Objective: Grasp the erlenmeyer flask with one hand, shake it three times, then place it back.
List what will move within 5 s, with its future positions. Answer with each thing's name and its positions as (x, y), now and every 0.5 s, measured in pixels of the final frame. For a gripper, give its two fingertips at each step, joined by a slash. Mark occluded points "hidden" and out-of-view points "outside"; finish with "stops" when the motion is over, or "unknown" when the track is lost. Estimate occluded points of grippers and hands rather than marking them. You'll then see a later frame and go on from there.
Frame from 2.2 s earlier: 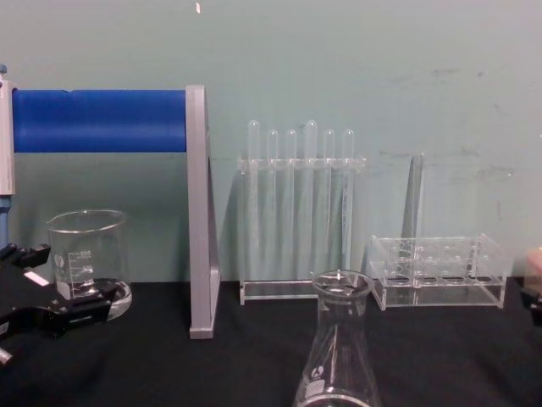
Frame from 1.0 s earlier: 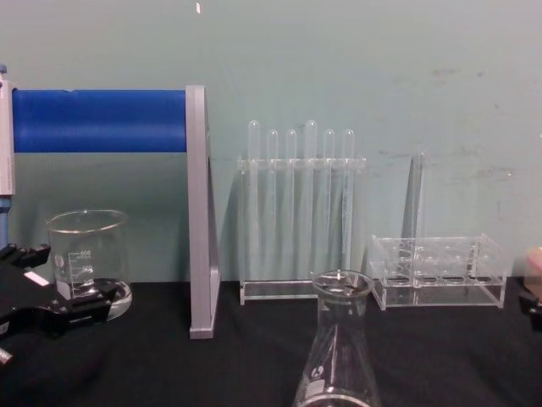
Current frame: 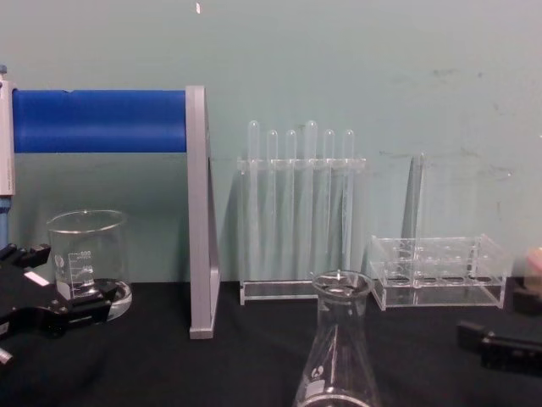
glass erlenmeyer flask: (340, 378) (340, 378) (340, 378) (340, 378) (340, 378) (340, 378) (340, 378) (340, 378) (346, 368) (363, 326) (375, 282)
robot's right gripper: (464, 328)/(518, 295) (405, 348)/(455, 304) (350, 349)/(400, 302) (319, 336)/(373, 296) (304, 327)/(360, 291) (300, 322)/(356, 289) (301, 321)/(357, 288) (308, 315)/(348, 292) (317, 309)/(343, 294) (337, 259)/(363, 246) (354, 209)/(382, 200)

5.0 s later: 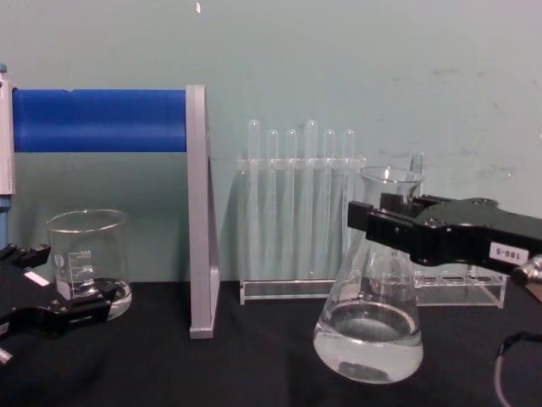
glass erlenmeyer flask: (375, 282) (360, 289) (332, 304) (264, 342) (266, 346) (362, 301) (437, 274) (423, 271) (344, 305) (280, 341) (278, 342)
robot's right gripper: (354, 209)/(382, 200) (355, 208)/(383, 199) (311, 224)/(340, 212) (219, 268)/(253, 250) (224, 270)/(258, 253) (339, 228)/(368, 220) (425, 206)/(454, 201) (417, 203)/(446, 198) (320, 226)/(350, 216) (241, 263)/(273, 246) (221, 277)/(255, 257)

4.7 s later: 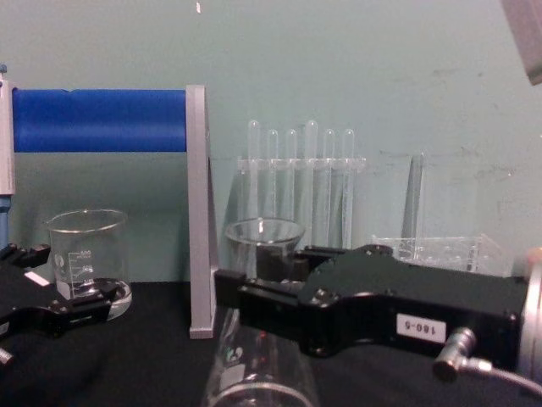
glass erlenmeyer flask: (262, 354) (289, 334) (395, 292) (430, 277) (418, 280) (355, 301) (308, 330) (331, 317) (396, 286) (440, 270) (444, 268)
robot's right gripper: (222, 278)/(256, 258) (249, 258)/(281, 242) (369, 220)/(398, 212) (449, 202)/(478, 197) (416, 208)/(444, 202) (326, 227)/(355, 217) (269, 258)/(300, 242) (295, 245)/(324, 231) (366, 219)/(394, 210) (434, 200)/(463, 194) (435, 200)/(464, 194)

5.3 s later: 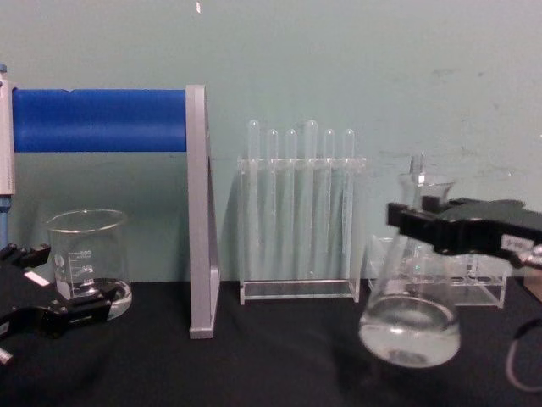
glass erlenmeyer flask: (416, 276) (376, 293) (369, 313) (362, 331) (357, 354) (354, 371) (354, 376) stops
robot's right gripper: (397, 208)/(426, 201) (351, 223)/(380, 214) (344, 239)/(373, 230) (338, 260)/(366, 250) (332, 285)/(360, 273) (328, 303)/(356, 290) (327, 310)/(355, 297) (327, 309)/(356, 297) (314, 316)/(368, 291) (312, 319)/(374, 290) (363, 345)/(419, 307)

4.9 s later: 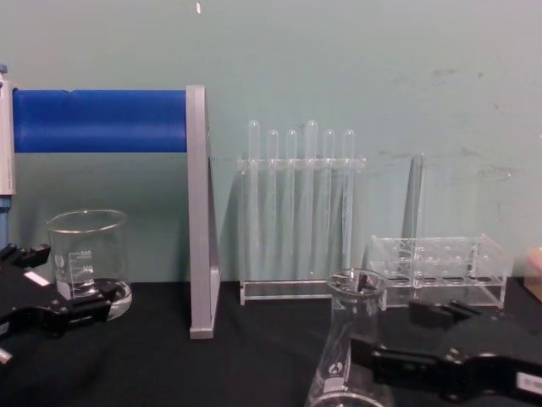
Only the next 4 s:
robot's right gripper: (353, 341)/(411, 306) (440, 327)/(495, 292) (475, 283)/outside (467, 287)/(536, 258) stops

